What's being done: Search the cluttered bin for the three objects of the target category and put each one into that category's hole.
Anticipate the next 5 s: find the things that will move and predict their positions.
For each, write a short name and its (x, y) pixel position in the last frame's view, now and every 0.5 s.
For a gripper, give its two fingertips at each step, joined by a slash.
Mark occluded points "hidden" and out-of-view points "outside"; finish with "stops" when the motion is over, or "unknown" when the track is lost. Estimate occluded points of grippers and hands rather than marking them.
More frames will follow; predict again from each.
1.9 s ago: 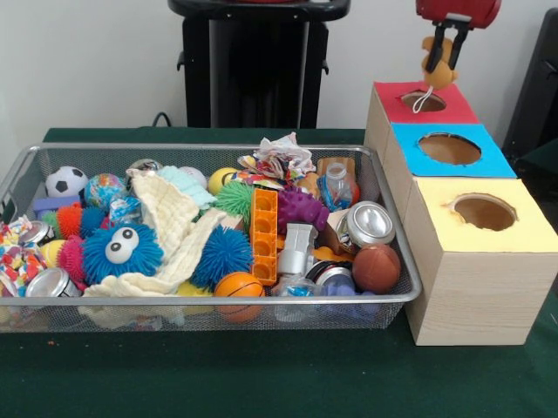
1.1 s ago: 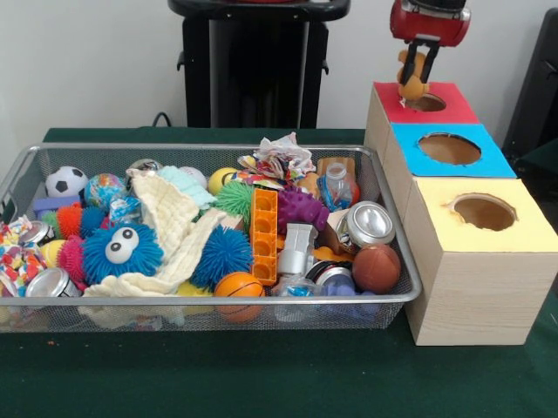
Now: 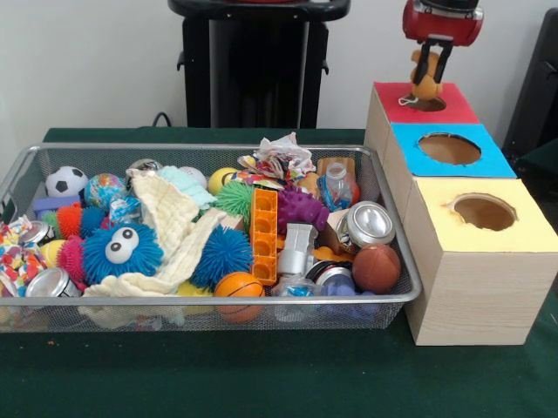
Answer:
small tan teddy bear: (425, 76) (429, 73) (440, 69) (451, 66) (452, 68) (453, 72) (450, 73) (442, 74) (436, 75) stops
gripper: (425, 86)/(423, 85) (427, 84)/(425, 83) (436, 80)/(434, 80) (450, 75)/(448, 75) (451, 77)/(448, 77) (451, 82)/(449, 82) (453, 85)/(451, 85) (441, 84)/(438, 84) (434, 86)/(431, 86) stops

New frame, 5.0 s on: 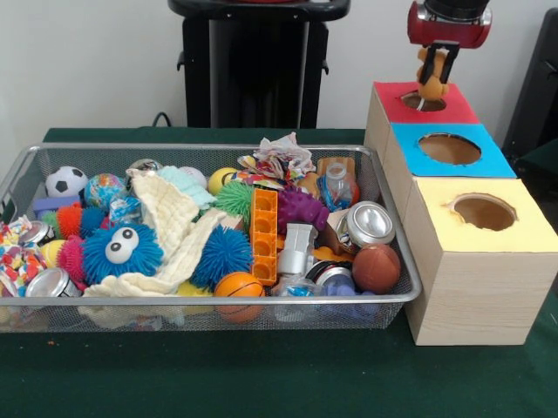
small tan teddy bear: (432, 75) (430, 81) (428, 85) (427, 87) hidden hidden hidden hidden hidden hidden hidden
gripper: (431, 86)/(428, 85) (438, 86)/(416, 85) (440, 87)/(413, 85) (442, 84)/(415, 82) (456, 81)/(427, 79) (462, 78)/(432, 77) (453, 81)/(423, 80) (433, 89)/(401, 86) (406, 94)/(375, 91) (394, 99)/(362, 96) (377, 103)/(346, 100)

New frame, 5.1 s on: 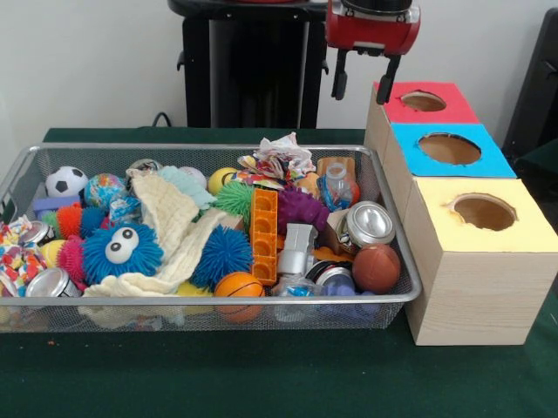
gripper: (373, 103)/(341, 100) (352, 108)/(320, 105) (339, 124)/(307, 121) (332, 139)/(301, 137) (337, 149)/(307, 148) (334, 151)/(304, 150) (327, 161)/(298, 160) (328, 176)/(299, 176) (326, 180)/(297, 181) (315, 181)/(285, 181) (320, 163)/(291, 163)

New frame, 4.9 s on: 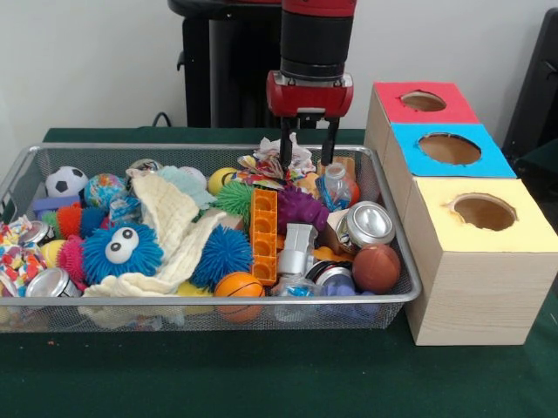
crumpled patterned paper: (276, 163) (276, 163) (276, 163) (275, 163) (263, 163) (252, 166) (261, 167) stops
long orange building block: (264, 236) (264, 236) (264, 236) (264, 236) (264, 236) (263, 236) (263, 237) (262, 238) (258, 241) stops
clear bottle with blue label: (335, 187) (335, 187) (335, 187) (335, 187) (334, 187) (332, 189) (330, 193) stops
gripper: (317, 167)/(288, 168) (330, 156)/(301, 157) (344, 160)/(318, 162) (337, 169)/(312, 171) (315, 175)/(290, 178) (305, 183)/(278, 186) (309, 193)/(281, 197) (305, 192)/(276, 196) (293, 195)/(265, 199) (279, 198)/(251, 204) (277, 197)/(250, 203)

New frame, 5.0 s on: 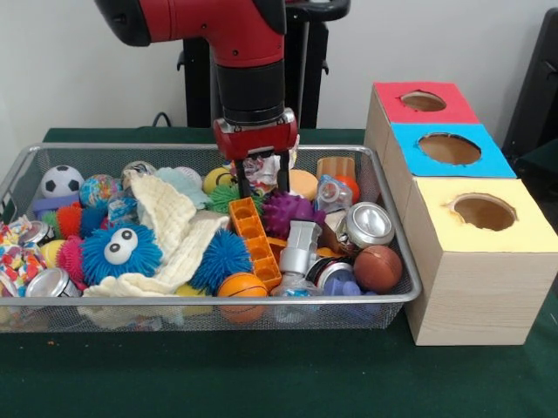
long orange building block: (255, 243) (251, 241) (251, 241) (248, 245) (255, 246) (269, 244) (285, 241) (287, 241) (285, 240) (276, 239) (285, 239)
clear bottle with blue label: (333, 194) (333, 194) (333, 194) (333, 194) (333, 194) (333, 194) (350, 184) (354, 188) (350, 190) stops
purple knobby toy: (291, 215) (292, 214) (294, 216) (294, 216) (294, 216) (296, 215) (304, 208) (305, 210) (303, 211) stops
silver plastic toy: (300, 248) (301, 247) (301, 246) (303, 245) (303, 246) (302, 247) (318, 248) stops
crushed clear bottle: (294, 298) (294, 299) (291, 296) (291, 296) (289, 294) (286, 291) (286, 283) stops
crushed black soda can: (331, 276) (331, 275) (330, 281) (330, 282) (330, 283) (330, 284) (330, 295) stops
gripper: (278, 196)/(250, 202) (268, 192)/(239, 199) (239, 198)/(210, 205) (215, 210)/(184, 217) (221, 212)/(191, 219) (277, 216)/(255, 224) (324, 214)/(306, 221) (310, 211)/(288, 215) (298, 213)/(273, 216) (263, 223)/(236, 227) (254, 226)/(225, 232)

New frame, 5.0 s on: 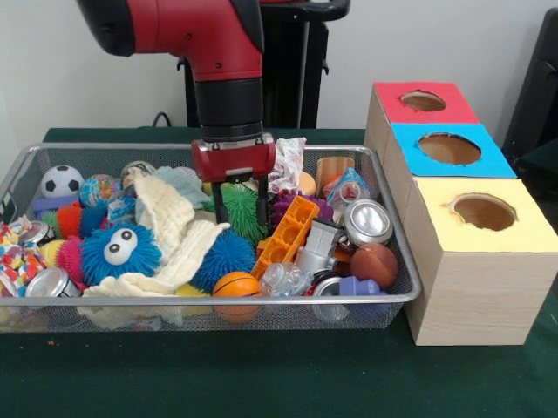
gripper: (256, 225)/(228, 230) (238, 230)/(208, 237) (227, 232)/(201, 242) (224, 233)/(200, 244) (227, 230)/(204, 241) (223, 227)/(202, 237) (221, 226)/(200, 236) (201, 208)/(178, 217) (181, 213)/(156, 223) (183, 231)/(158, 241) (184, 232)/(160, 242)

